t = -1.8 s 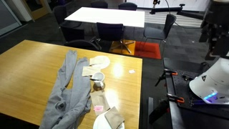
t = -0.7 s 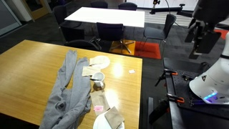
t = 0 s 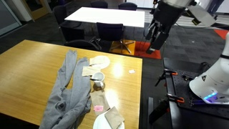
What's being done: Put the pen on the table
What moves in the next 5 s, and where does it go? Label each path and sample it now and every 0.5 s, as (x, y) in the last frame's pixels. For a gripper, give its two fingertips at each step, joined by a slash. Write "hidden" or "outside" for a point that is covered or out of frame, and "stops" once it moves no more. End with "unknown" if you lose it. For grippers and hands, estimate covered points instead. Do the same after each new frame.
gripper: (146, 40)/(148, 52) (127, 40)/(127, 52) (119, 45)/(119, 57) (112, 49)/(114, 61) (111, 50)/(112, 61) (108, 54)/(111, 65) (103, 59)/(108, 69) (100, 61)/(104, 71) (99, 65)/(104, 74) (99, 69)/(103, 78) (96, 71)/(99, 78)

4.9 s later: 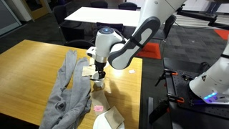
black pen: (96, 80) (96, 80) (96, 80) (96, 80) (96, 80) (95, 80) (94, 80) (94, 77) (93, 72) (95, 65) (103, 61)
gripper: (97, 71)/(100, 78) (96, 73)/(98, 78) (97, 74)/(99, 79) (97, 76)/(98, 80) (96, 77)/(97, 81) (95, 78)/(96, 81) (95, 79)/(95, 80) (94, 77)/(94, 78) (91, 72)/(92, 74) (94, 65)/(95, 66) (102, 61)/(102, 62)

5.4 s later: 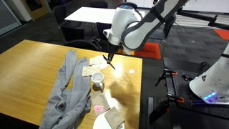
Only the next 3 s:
black pen: (109, 62) (113, 69) (117, 76) (119, 81) (120, 85) stops
gripper: (109, 62)/(108, 63) (116, 69)/(116, 70) (118, 76)/(118, 77) (119, 81)/(119, 82) (120, 82)/(120, 84) (119, 76)/(116, 82) (118, 66)/(115, 74)

